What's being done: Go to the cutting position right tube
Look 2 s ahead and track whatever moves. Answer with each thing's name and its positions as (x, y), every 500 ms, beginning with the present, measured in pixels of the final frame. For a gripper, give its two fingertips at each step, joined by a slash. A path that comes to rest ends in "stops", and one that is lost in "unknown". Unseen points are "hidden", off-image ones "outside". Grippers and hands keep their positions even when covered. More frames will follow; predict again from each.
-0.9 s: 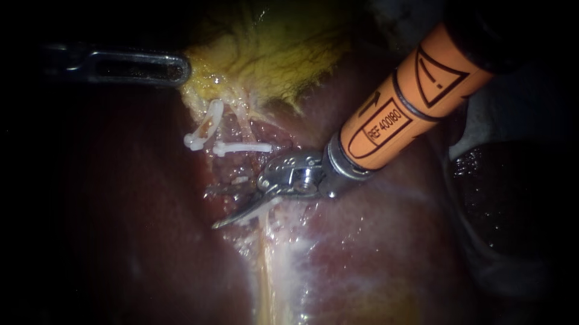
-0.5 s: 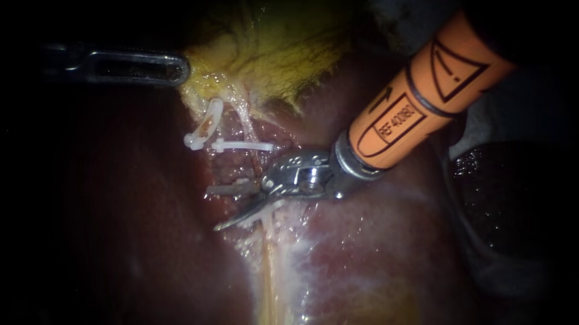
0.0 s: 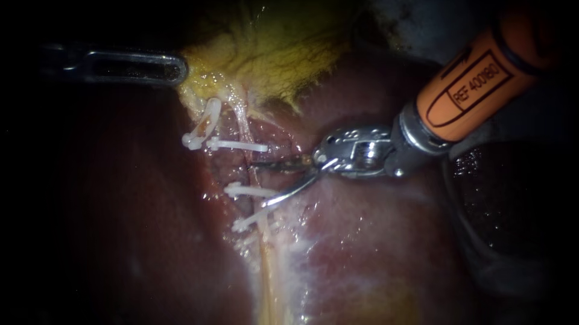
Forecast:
right gripper: (261, 205)/(252, 165) (260, 189)/(253, 153) (238, 191)/(228, 162) (224, 196)/(210, 166) (216, 199)/(199, 169)

